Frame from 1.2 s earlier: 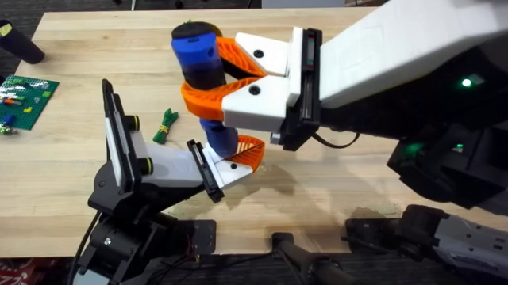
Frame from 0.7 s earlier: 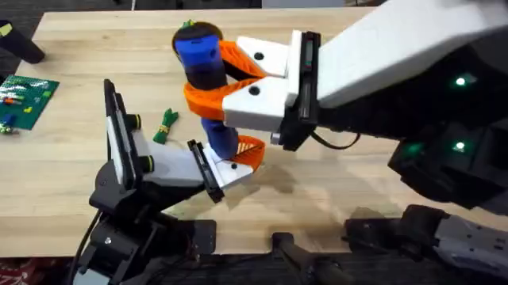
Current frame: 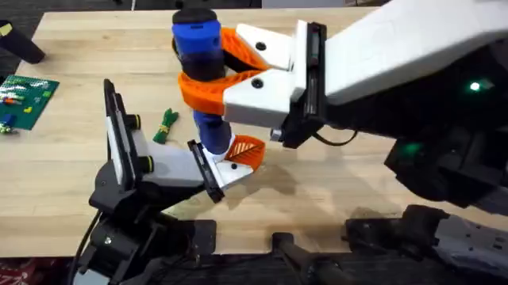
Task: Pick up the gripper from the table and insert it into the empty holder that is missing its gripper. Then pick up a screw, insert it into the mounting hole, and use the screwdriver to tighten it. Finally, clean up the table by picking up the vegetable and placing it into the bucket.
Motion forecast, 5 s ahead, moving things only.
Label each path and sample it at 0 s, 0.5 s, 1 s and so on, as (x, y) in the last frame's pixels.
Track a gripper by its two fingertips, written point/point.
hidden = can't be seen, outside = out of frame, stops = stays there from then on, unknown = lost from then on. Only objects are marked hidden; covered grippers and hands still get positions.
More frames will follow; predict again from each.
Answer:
blue and black electric screwdriver: (205, 80) (214, 70) (213, 66) (216, 67) (221, 59) (220, 65) (220, 60) (219, 61) (218, 63) stops
right gripper: (179, 76)/(190, 41) (190, 63)/(201, 31) (189, 59)/(200, 27) (192, 60)/(202, 29) (196, 49)/(208, 18) (197, 56)/(207, 25) (195, 50)/(208, 19) (195, 52)/(207, 21) (194, 54)/(206, 23) (194, 55)/(205, 25) (190, 56)/(201, 25)

